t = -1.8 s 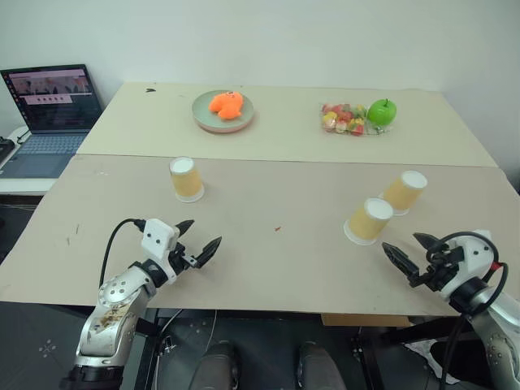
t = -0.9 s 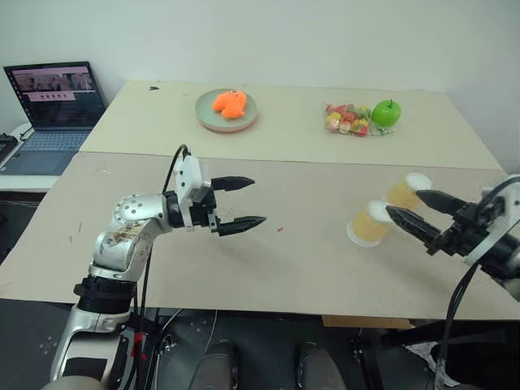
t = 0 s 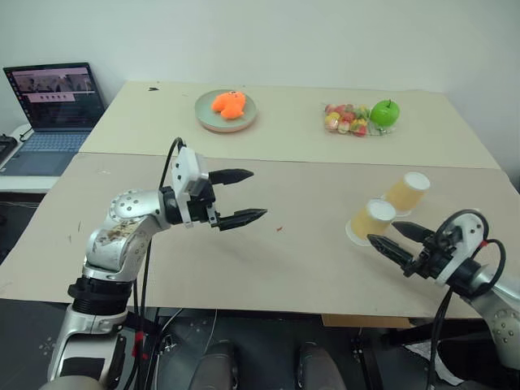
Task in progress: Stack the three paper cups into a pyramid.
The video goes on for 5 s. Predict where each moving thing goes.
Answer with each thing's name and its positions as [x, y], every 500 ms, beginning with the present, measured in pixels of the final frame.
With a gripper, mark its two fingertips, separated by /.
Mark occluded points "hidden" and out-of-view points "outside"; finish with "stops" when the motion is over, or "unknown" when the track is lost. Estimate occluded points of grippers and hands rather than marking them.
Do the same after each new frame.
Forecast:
yellow paper cup: [370, 223] [366, 217] [356, 215] [343, 206] [291, 204] [259, 207] stops
left gripper: [254, 173]/[268, 210] [252, 178]/[266, 216] [247, 185]/[260, 222] [226, 199]/[241, 231] [206, 210]/[225, 239] [202, 212]/[222, 240] [220, 207]/[237, 235] [240, 202]/[253, 233] [250, 202]/[262, 234] [249, 201]/[262, 233] [246, 200]/[260, 231]
right gripper: [391, 223]/[366, 236] [390, 210]/[365, 221] [377, 201]/[351, 212] [361, 188]/[337, 200] [305, 183]/[286, 197] [269, 185]/[252, 203] [301, 178]/[287, 191] [396, 185]/[371, 189] [444, 191]/[410, 193] [439, 188]/[406, 190] [425, 182]/[396, 184]

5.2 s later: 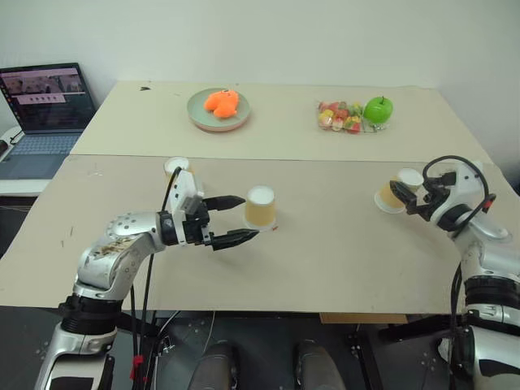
yellow paper cup: [397, 191] [395, 189] [357, 196] [311, 205] [292, 208] [293, 208] [299, 210] [297, 213] [300, 214] stops
left gripper: [245, 200]/[259, 231] [234, 197]/[250, 227] [226, 197]/[243, 226] [221, 196]/[240, 225] [220, 195]/[239, 223] [217, 191]/[237, 218] [208, 180]/[229, 200] [182, 174]/[207, 183] [161, 172]/[190, 175] [161, 165]/[191, 168] [168, 165]/[198, 168]
right gripper: [419, 179]/[390, 180] [410, 174]/[387, 175] [369, 178]/[348, 186] [319, 184]/[303, 199] [298, 184]/[283, 204] [304, 183]/[288, 203] [336, 177]/[324, 192] [343, 180]/[332, 202] [334, 184]/[324, 210] [333, 188]/[322, 215] [338, 187]/[326, 215]

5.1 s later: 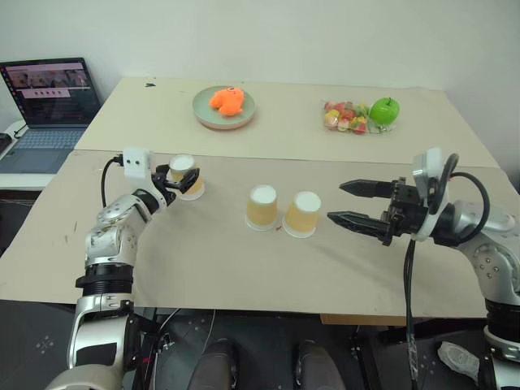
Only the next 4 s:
yellow paper cup: [187, 177] [181, 172] [204, 136] [258, 132] [278, 178] [285, 173] [290, 177] [293, 181] [295, 181]
left gripper: [170, 165]/[199, 168] [169, 166]/[190, 167] [192, 131]/[214, 135] [247, 119]/[263, 133] [272, 164]/[284, 182] [280, 159]/[292, 177] [286, 147]/[296, 169] [291, 130]/[300, 156] [226, 125]/[244, 137]
right gripper: [339, 186]/[327, 214] [340, 185]/[327, 214] [340, 187]/[326, 215] [340, 187]/[326, 216] [344, 192]/[329, 221] [349, 193]/[333, 220] [350, 191]/[333, 218] [352, 190]/[334, 217] [374, 186]/[350, 208]

